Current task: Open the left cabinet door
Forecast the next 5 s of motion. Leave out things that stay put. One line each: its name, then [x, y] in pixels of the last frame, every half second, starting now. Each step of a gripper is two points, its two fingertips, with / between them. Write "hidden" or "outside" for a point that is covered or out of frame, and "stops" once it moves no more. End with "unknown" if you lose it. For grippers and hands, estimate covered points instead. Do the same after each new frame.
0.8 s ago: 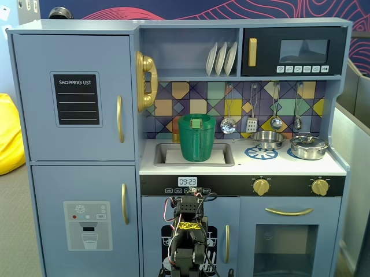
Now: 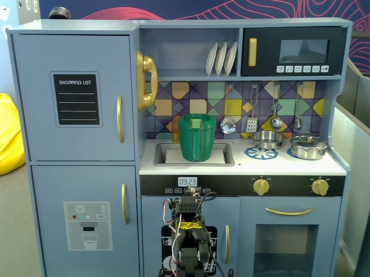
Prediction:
blue cabinet door with shopping list: [76, 98] [76, 98] [76, 98] [76, 98] [76, 98] [74, 100] [70, 103] [71, 104] [71, 103] [64, 106] [58, 108]
black robot gripper: [187, 217]/[190, 217] [150, 188]/[155, 187] [130, 163]/[139, 160] [118, 140]/[134, 133] [107, 132]/[124, 125] [95, 130]/[113, 122] [88, 138]/[104, 127] [113, 139]/[127, 131] [125, 144]/[133, 140] [106, 152]/[109, 149] [114, 156]/[117, 153]

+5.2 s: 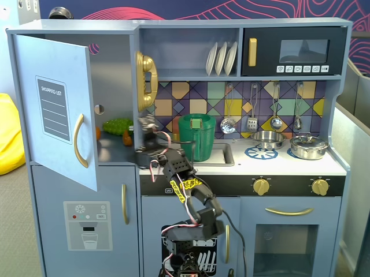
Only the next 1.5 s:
black robot gripper: [127, 156]/[131, 154] [185, 200]/[188, 200] [188, 216]/[191, 216] [188, 217]/[191, 217]

